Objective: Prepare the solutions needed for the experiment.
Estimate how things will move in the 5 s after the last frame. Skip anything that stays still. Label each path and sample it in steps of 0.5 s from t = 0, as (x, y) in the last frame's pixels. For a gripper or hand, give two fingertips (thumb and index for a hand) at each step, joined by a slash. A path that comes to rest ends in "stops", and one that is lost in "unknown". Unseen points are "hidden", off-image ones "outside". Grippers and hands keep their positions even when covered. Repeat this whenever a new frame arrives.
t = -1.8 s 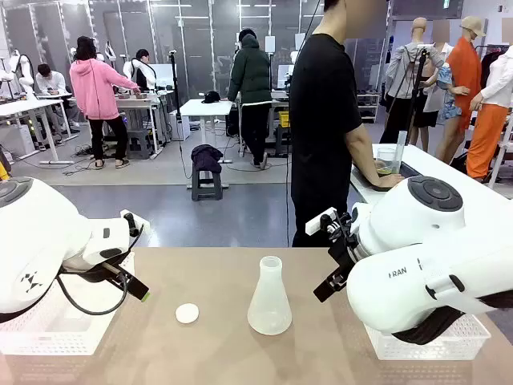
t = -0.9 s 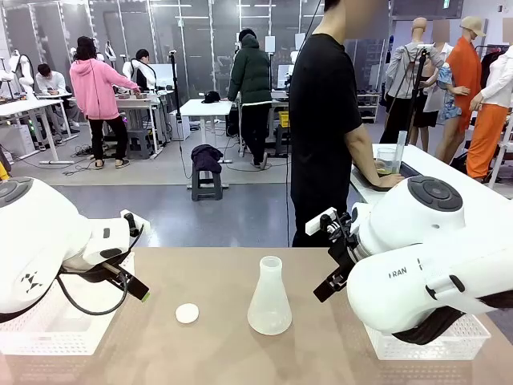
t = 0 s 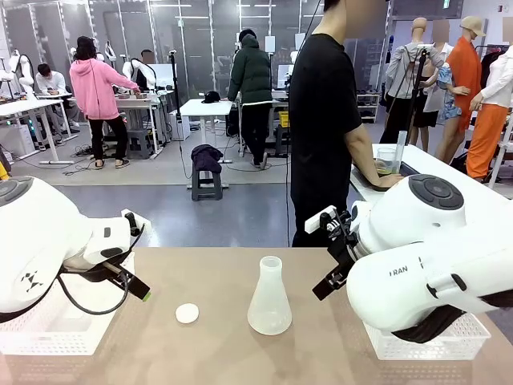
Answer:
plastic graduated cylinder: (398, 156) (398, 156) (398, 156) (398, 156) (398, 156) (398, 156) (377, 150) (327, 148) (268, 152) (234, 155) (231, 167)
clear measuring cup with handle: (386, 162) (386, 162) (386, 162) (386, 162) (386, 162) (386, 162) (378, 157) (347, 155) (304, 157) (270, 158) (273, 170)
hand on the left: (396, 176)/(404, 179) outside outside outside outside (394, 161)/(400, 164) (374, 156)/(379, 163) (327, 154)/(330, 164) (270, 156)/(271, 166) (239, 159)/(237, 168) (237, 172)/(234, 180)
hand on the right: (377, 162)/(385, 166) outside outside outside outside (377, 156)/(388, 153) outside outside (309, 148)/(311, 155) (277, 148)/(276, 155) (280, 159)/(278, 167)
robot's left gripper: (147, 296)/(121, 279) (173, 255)/(146, 250) (155, 206)/(139, 228) (151, 194)/(145, 225) stops
robot's right gripper: (344, 274)/(316, 293) (331, 249)/(301, 255) (323, 242)/(304, 218) (315, 244)/(299, 212) (318, 246)/(301, 214) (350, 242)/(327, 227) (383, 211)/(368, 226) (373, 211)/(365, 230) (377, 215)/(372, 235) (402, 232)/(409, 255) (388, 246)/(399, 267)

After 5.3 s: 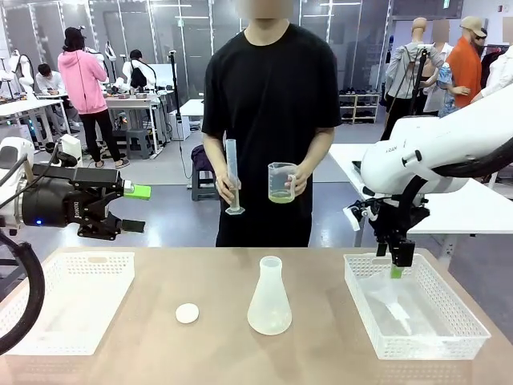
translucent plastic funnel: (386, 295) (386, 295) (386, 295) (386, 296) (387, 293) (395, 256) (400, 212) (402, 194) (383, 189) (337, 177) (286, 178)
plastic graduated cylinder: (233, 178) (224, 184) (207, 194) (209, 198) (204, 201) (210, 202) (214, 204) (220, 208) (222, 211) (216, 212) (217, 214)
clear measuring cup with handle: (282, 183) (277, 192) (259, 201) (264, 205) (276, 201) (276, 200) (278, 204) (286, 209) (290, 210) (284, 209) (285, 209)
hand on the left: (240, 184)/(236, 191) (231, 191)/(225, 197) (214, 201)/(209, 208) (217, 205)/(212, 212) (212, 209)/(208, 215) (218, 209)/(214, 215) (223, 210)/(218, 216) (229, 209)/(223, 220) (231, 208)/(225, 221) (224, 205)/(219, 219) (225, 207)/(220, 219)
hand on the right: (289, 170)/(289, 179) (283, 178)/(283, 188) (263, 184)/(267, 197) (268, 187)/(272, 200) (279, 184)/(285, 195) (279, 183)/(286, 194) (281, 187)/(288, 199) (289, 192)/(297, 205) (294, 193)/(301, 207) (287, 191)/(295, 206) (288, 191)/(297, 205)
robot's right gripper: (381, 258)/(394, 277) (376, 272)/(390, 290) (380, 282)/(390, 294) (385, 289)/(387, 291) (388, 288)/(390, 289) (393, 262)/(394, 263) (404, 208)/(404, 209) (401, 198)/(401, 200) (400, 198)/(400, 201) (340, 183)/(340, 186) (291, 189)/(292, 192)

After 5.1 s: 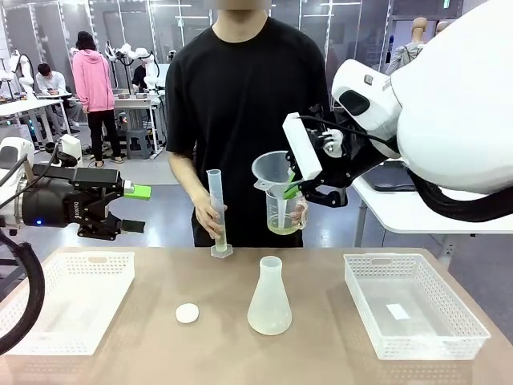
translucent plastic funnel: (276, 179) (269, 187) (271, 189) (276, 196) (268, 208) (264, 217) (266, 224) (266, 234) (268, 246) (269, 253) (269, 253)
robot's right gripper: (284, 193)/(285, 196) (278, 202)/(279, 205) (278, 201)/(280, 204) (285, 210)/(286, 213) (275, 220)/(276, 223) (269, 228)/(270, 231) (270, 235)/(271, 238) (271, 244)/(271, 247) (272, 241)/(276, 258) stops

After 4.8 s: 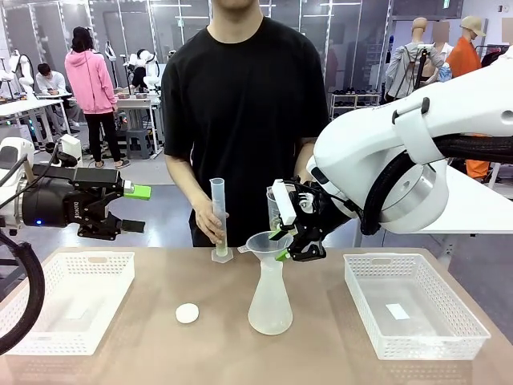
clear measuring cup with handle: (285, 212) (285, 212) (285, 209) (297, 207) (314, 204) (315, 211) stops
hand on the left: (228, 215)/(222, 226) (226, 216)/(219, 222) (226, 216)/(219, 221) (219, 214)/(214, 223) (211, 211)/(214, 228) (215, 213)/(218, 232) (219, 215)/(220, 236) (218, 214)/(217, 236) stops
hand on the right: (288, 194)/(296, 209) (288, 194)/(296, 209) (289, 192)/(297, 206) (300, 189)/(311, 203) (311, 183)/(330, 191) (309, 190)/(326, 193) (306, 197)/(322, 195) (303, 197)/(315, 197) (301, 197)/(311, 197) stops
robot's right gripper: (272, 241)/(277, 259) (272, 241)/(278, 259) (277, 226)/(282, 245) (326, 208)/(327, 226) (369, 212)/(366, 218) (374, 214)/(372, 219) (376, 233)/(377, 223) (371, 234)/(372, 215) stops

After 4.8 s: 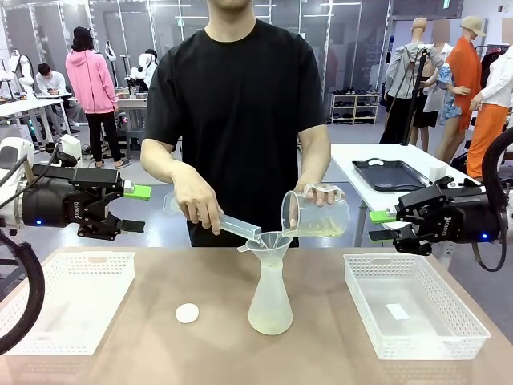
plastic graduated cylinder: (212, 218) (212, 217) (213, 215) (214, 215) (216, 215) (214, 215) (209, 215) (230, 211) (268, 206) (335, 208) (353, 228)
clear measuring cup with handle: (316, 213) (314, 213) (313, 213) (312, 210) (312, 207) (307, 206) (296, 207) (315, 208) (349, 214) (400, 238) (401, 255)
hand on the left: (220, 212)/(217, 233) (221, 211)/(217, 232) (223, 209)/(218, 231) (224, 209)/(220, 231) (225, 209)/(221, 231) (221, 209)/(219, 227) (210, 208)/(212, 218) (230, 203)/(233, 213) (267, 197)/(272, 209) (333, 193)/(339, 206) (349, 216)/(356, 229)
hand on the right: (300, 195)/(310, 195) (296, 193)/(305, 195) (293, 192)/(301, 194) (294, 189)/(304, 190) (296, 187)/(308, 187) (296, 186)/(310, 189) (294, 189)/(308, 202) (313, 190)/(329, 202) (342, 196)/(363, 204) (382, 218)/(412, 222) (383, 232)/(414, 235)
robot's right gripper: (368, 237)/(369, 218) (368, 237)/(369, 218) (368, 237)/(369, 218) (368, 237)/(369, 218) (368, 237)/(369, 218) (368, 237)/(369, 218) (368, 237)/(369, 218) (368, 236)/(369, 218) (359, 221)/(353, 207) (329, 210)/(316, 200) (324, 216)/(302, 204)

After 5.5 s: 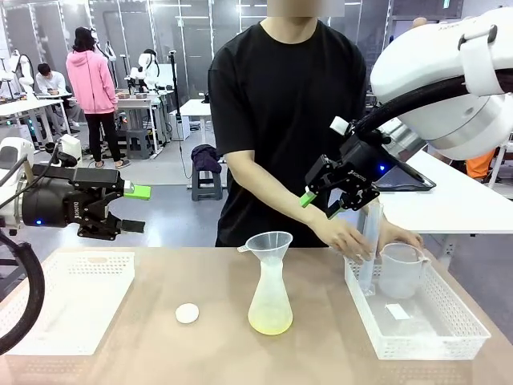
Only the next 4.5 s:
translucent plastic funnel: (269, 253) (269, 253) (269, 253) (269, 253) (269, 253) (269, 253) (270, 252) (270, 248) (271, 235) (273, 213)
hand on the left: (365, 238)/(373, 252) (289, 242)/(291, 255) (214, 246)/(209, 257) (185, 248)/(178, 259) (188, 248)/(182, 259) (193, 248)/(187, 259) (197, 248)/(192, 260) stops
hand on the right: (383, 245)/(416, 247) (347, 239)/(368, 244) (310, 233)/(319, 240) (298, 232)/(302, 241) (300, 234)/(305, 243) (303, 236)/(308, 245) (306, 238)/(312, 247) stops
robot's right gripper: (325, 216)/(302, 204) (323, 220)/(299, 210) (313, 225)/(289, 218) (307, 238)/(283, 232) (301, 246)/(277, 240) (292, 250)/(281, 248) (287, 251)/(286, 251) (286, 250)/(284, 250) (287, 233)/(286, 232) (290, 206)/(289, 206)

